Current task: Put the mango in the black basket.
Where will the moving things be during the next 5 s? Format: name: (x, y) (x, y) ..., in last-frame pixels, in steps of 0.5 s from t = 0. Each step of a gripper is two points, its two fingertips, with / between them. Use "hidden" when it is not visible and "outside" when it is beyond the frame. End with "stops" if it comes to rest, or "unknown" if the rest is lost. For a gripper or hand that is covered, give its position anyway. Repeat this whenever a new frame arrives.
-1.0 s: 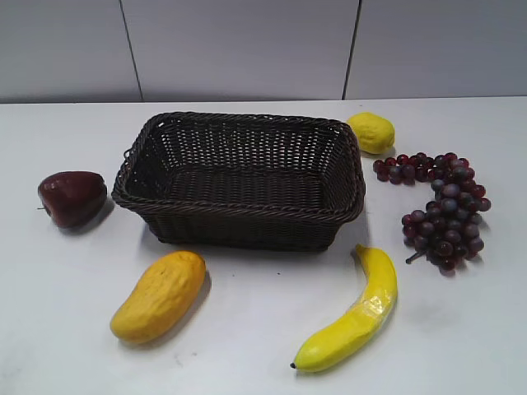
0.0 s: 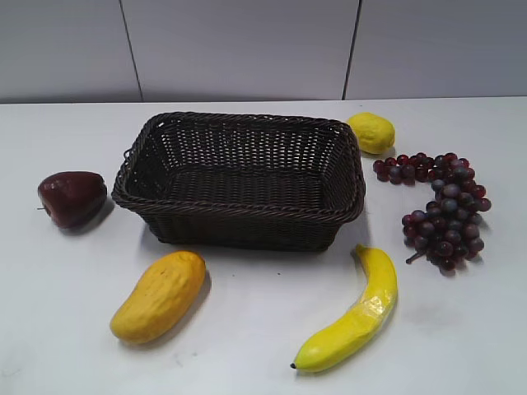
orange-yellow mango: (158, 297) (158, 297) (158, 297) (158, 297) (158, 297) (158, 297) (158, 297) (157, 302) (152, 296) (158, 199) (234, 126)
robot's right gripper: outside outside (361, 173)/(422, 174) (197, 227)/(258, 241) (134, 244)/(196, 260) (138, 262)/(197, 281) (137, 282)/(193, 302) (141, 293)/(187, 310) (136, 293)/(183, 308) (118, 170)/(183, 172) (213, 117)/(259, 113)

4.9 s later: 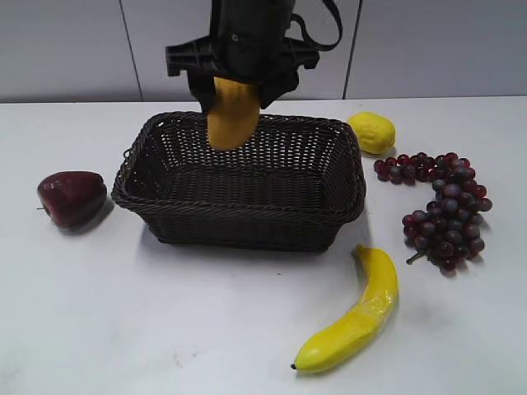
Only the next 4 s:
orange-yellow mango: (233, 109) (235, 178) (224, 180) (218, 181) stops
robot's right gripper: (208, 107)/(257, 104) (210, 160)/(259, 151) (250, 96)/(302, 93) (444, 12)/(494, 20) outside outside stops

